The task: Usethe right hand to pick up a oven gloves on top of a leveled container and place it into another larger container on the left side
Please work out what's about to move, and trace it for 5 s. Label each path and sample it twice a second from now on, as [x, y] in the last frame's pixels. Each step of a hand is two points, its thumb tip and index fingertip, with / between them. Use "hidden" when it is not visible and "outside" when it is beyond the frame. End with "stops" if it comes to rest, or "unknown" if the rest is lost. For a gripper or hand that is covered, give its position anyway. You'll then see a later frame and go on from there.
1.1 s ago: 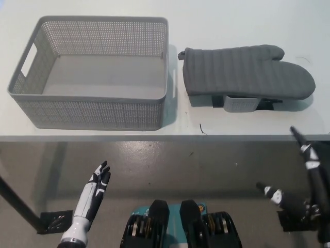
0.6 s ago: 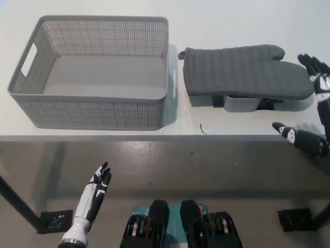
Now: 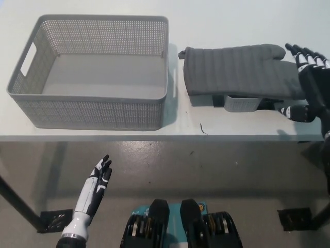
gray quilted oven mitt: [246, 72] [246, 72] [246, 72] [247, 70] [249, 61] [258, 39] [269, 9] hidden hidden hidden [81, 24]
left robot hand: [110, 168]/[108, 156] [111, 169]/[108, 156] [112, 169]/[109, 155] [112, 169]/[110, 155] [113, 169]/[110, 156] [113, 169]/[111, 155] [114, 168]/[111, 154] [113, 167]/[111, 153] [114, 167]/[111, 153] [117, 169]/[114, 154] [119, 169]/[115, 154]
right robot hand: [276, 109]/[287, 44] [273, 117]/[278, 61] [266, 113]/[272, 60] [269, 104]/[276, 61] [281, 99]/[282, 79] [282, 72]/[287, 51] [283, 32]/[291, 12] [291, 1]/[304, 0] [244, 0]/[253, 0] [138, 3]/[145, 1] [107, 23]/[108, 2]

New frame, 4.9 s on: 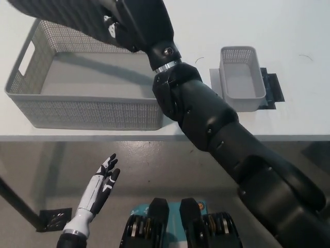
gray quilted oven mitt: [77, 13] [97, 68] [97, 82] [97, 85] stops
left robot hand: [119, 169]/[115, 154] [120, 171]/[116, 156] [121, 171]/[116, 156] [121, 171]/[117, 158] [121, 172]/[117, 158] [122, 168]/[118, 155] [124, 159]/[122, 145] [125, 159]/[123, 145] [126, 160]/[123, 145] [126, 161]/[124, 146] [126, 165]/[123, 150]
right robot hand: [105, 17]/[104, 3] [116, 48]/[125, 0] [157, 8]/[173, 0] outside outside [258, 184]/[303, 120] [247, 201]/[274, 150] [243, 203]/[267, 151] [240, 205]/[263, 153] [239, 207]/[260, 154] [238, 208]/[259, 155]

